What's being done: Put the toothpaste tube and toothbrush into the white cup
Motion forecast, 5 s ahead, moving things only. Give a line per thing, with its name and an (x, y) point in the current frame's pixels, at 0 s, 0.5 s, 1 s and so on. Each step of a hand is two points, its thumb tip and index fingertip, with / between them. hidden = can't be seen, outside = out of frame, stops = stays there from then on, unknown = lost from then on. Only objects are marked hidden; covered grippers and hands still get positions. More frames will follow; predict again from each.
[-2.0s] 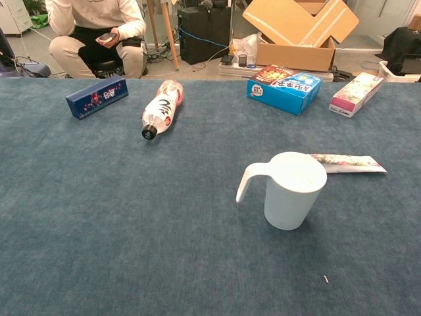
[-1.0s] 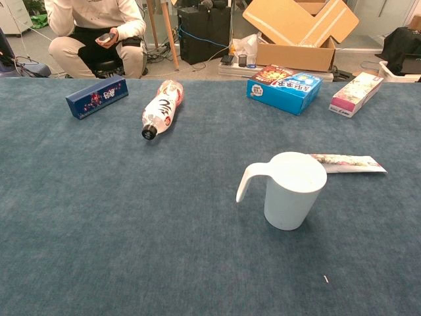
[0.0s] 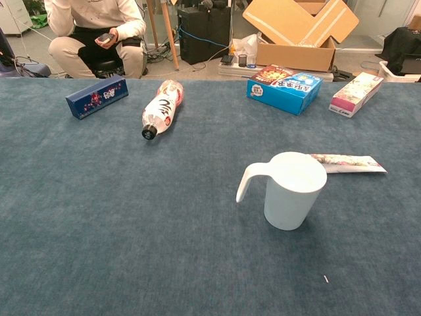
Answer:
white toothpaste tube: (339, 164) (339, 164) (339, 164) (339, 164) (339, 164) (339, 164) (339, 163) (335, 155) (325, 134) (317, 102) (320, 66)
robot hand: outside (383, 159)/(366, 132) (365, 161)/(350, 138) (339, 163)/(330, 145) (325, 170)/(322, 156) (316, 169)/(312, 157) (316, 167)/(313, 153) (317, 156)/(315, 141) (317, 133)/(315, 117) (317, 97)/(314, 83) (325, 55)/(320, 40)

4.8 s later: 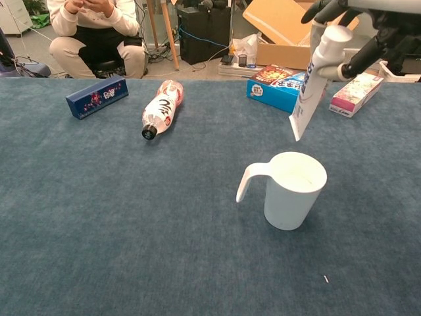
white toothpaste tube: (317, 79) (324, 45) (337, 63) (348, 81) (345, 99) (336, 109) (330, 125) (316, 146) (307, 160) (298, 165) (288, 169)
robot hand: (318, 72)/(315, 57) (334, 31)/(328, 14) (345, 53)/(336, 40) (354, 75)/(342, 64) (350, 94)/(338, 82) (338, 103)/(327, 91) (333, 117)/(323, 107) (320, 139)/(310, 128) (308, 151)/(300, 139) (296, 159)/(290, 145) (282, 163)/(276, 149)

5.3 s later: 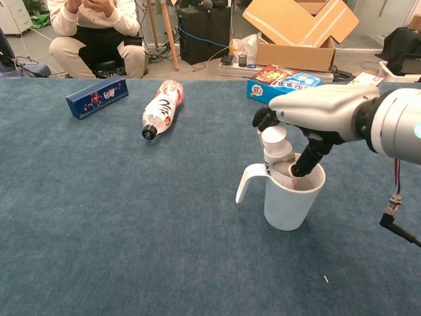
robot hand: (274, 166)/(267, 151) (270, 167)/(263, 151) (282, 164)/(269, 146) (285, 165)/(258, 134) (336, 144)/(298, 107) (383, 137)/(340, 102) outside outside outside (420, 240)/(420, 227) (420, 243)/(420, 231)

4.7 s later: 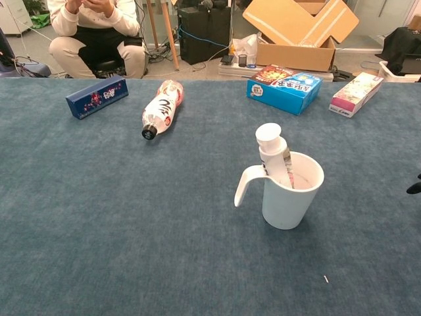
robot hand: (420, 240)/(420, 227) (420, 245)/(420, 234) (420, 247)/(420, 238) (420, 249)/(420, 240) (420, 249)/(420, 241) (420, 247)/(420, 239) (420, 244)/(420, 235) (420, 237)/(420, 228) (420, 212)/(420, 203) (420, 179)/(420, 170) (413, 139)/(419, 129)

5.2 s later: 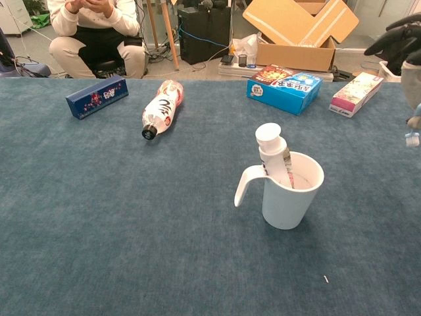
light blue toothbrush: (419, 117) (379, 114) (360, 130) (350, 141) (345, 145) (340, 145) (339, 149) (339, 151) (335, 155) (310, 184) (310, 184)
robot hand: (408, 122)/(417, 112) (373, 113)/(383, 101) (357, 130)/(366, 116) (348, 143)/(356, 127) (343, 146)/(351, 131) (339, 144)/(347, 130) (339, 147)/(346, 134) (343, 146)/(349, 135) (349, 139)/(346, 128) (355, 134)/(335, 116) outside

